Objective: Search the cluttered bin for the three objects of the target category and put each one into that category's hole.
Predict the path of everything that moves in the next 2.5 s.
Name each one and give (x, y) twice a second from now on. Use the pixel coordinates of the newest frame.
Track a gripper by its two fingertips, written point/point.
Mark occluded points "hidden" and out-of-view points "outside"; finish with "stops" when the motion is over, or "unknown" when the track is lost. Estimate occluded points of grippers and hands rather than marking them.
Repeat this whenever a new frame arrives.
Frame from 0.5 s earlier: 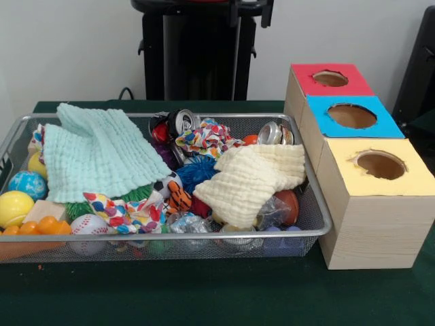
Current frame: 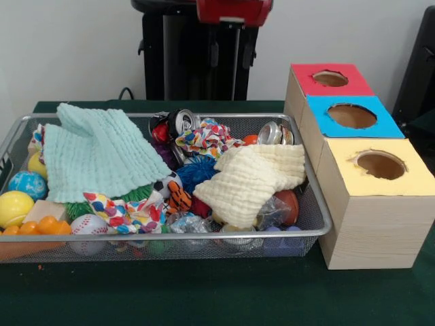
black two-finger gripper: (213, 66)/(246, 68) (202, 118)/(239, 120) (186, 176)/(226, 179) (190, 219)/(232, 221) (211, 243)/(254, 245) (217, 249)/(262, 251)

